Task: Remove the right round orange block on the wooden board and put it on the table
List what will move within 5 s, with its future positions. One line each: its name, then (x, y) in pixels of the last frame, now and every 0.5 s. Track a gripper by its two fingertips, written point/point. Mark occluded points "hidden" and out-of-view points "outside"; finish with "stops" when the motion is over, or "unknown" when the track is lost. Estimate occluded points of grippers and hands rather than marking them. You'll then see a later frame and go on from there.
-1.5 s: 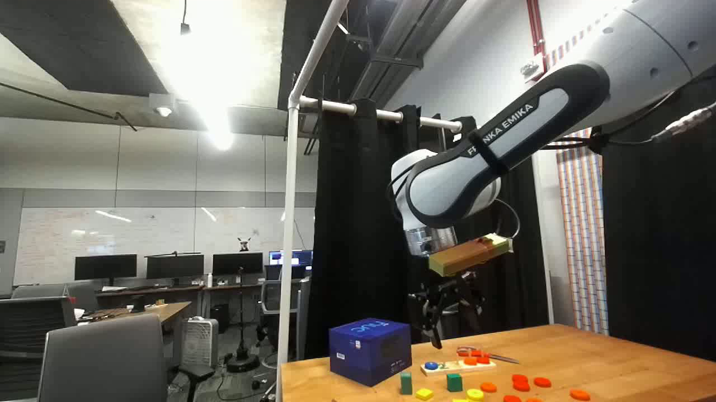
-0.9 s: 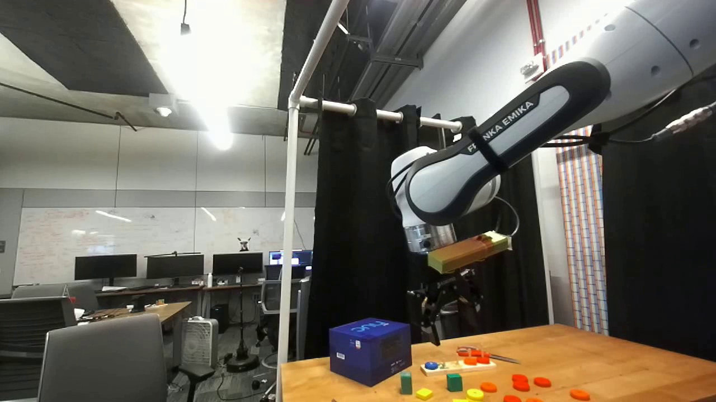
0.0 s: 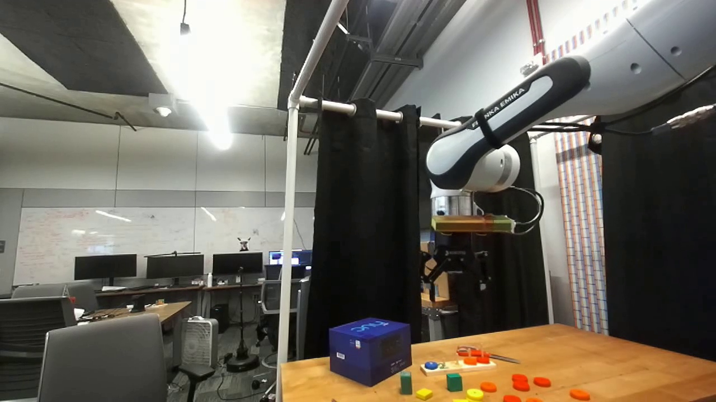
gripper: (476, 300)/(435, 300) (475, 293)/(436, 287) (498, 321)/(463, 313) (497, 327)/(471, 318) (478, 343)/(466, 333) (484, 347)/(477, 336) (487, 351)/(479, 340) (487, 358)/(479, 347) (487, 362)/(479, 351) stops

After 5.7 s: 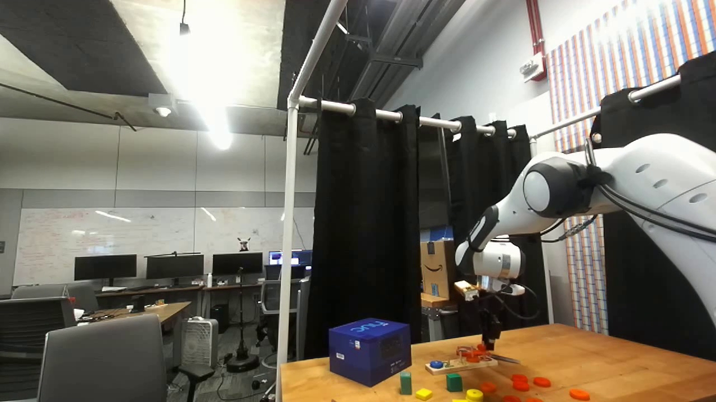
round orange block: (483, 347) (498, 341) (516, 338) (539, 359) (545, 368) (549, 376) stops
gripper: (490, 349)/(486, 344) (493, 326)/(488, 322) (520, 335)/(516, 330) (547, 361)/(543, 356) (554, 372)/(548, 366) (559, 375)/(549, 364) (561, 363)/(545, 349) (559, 328)/(529, 318) (574, 302)/(525, 300) (592, 286)/(531, 289) (603, 295)/(546, 300)

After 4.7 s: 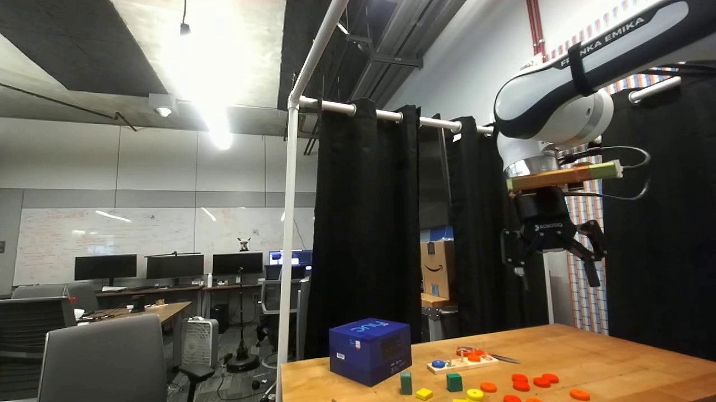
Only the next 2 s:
gripper: (593, 286)/(533, 290) (619, 305)/(566, 311) (639, 287)/(611, 303) (605, 270)/(584, 285) (605, 275)/(583, 289)

